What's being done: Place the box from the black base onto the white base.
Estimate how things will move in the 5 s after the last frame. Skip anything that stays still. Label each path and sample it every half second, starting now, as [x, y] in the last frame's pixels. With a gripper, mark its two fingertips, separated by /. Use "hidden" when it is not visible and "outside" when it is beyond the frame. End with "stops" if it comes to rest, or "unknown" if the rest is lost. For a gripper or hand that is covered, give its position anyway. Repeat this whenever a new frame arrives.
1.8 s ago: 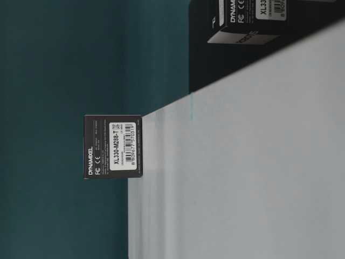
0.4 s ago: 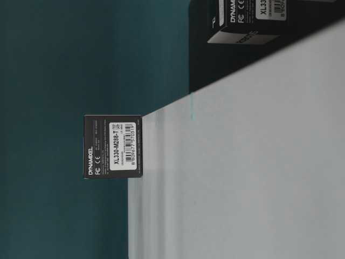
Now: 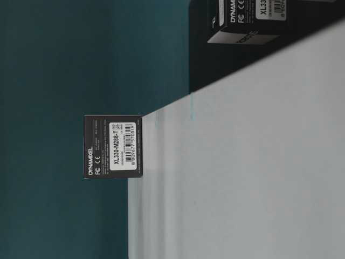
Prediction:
black Dynamixel box: [249, 6] [249, 6] [249, 6] [249, 6] [245, 7] [185, 12] [93, 44] [46, 116] [46, 154] [105, 151] [115, 158]
black robot gripper: outside outside outside [277, 4]/[240, 24] [270, 6]/[243, 21] [205, 9]/[192, 21] [112, 47]/[111, 56] [65, 126]/[72, 125] [66, 166]/[74, 159] [127, 162]/[123, 157] [136, 171]/[130, 163]

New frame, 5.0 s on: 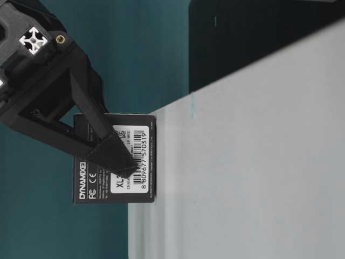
black robot gripper: [136, 171]/[130, 163] [150, 162]/[132, 151] [127, 104]/[131, 92] outside outside outside outside outside outside outside outside

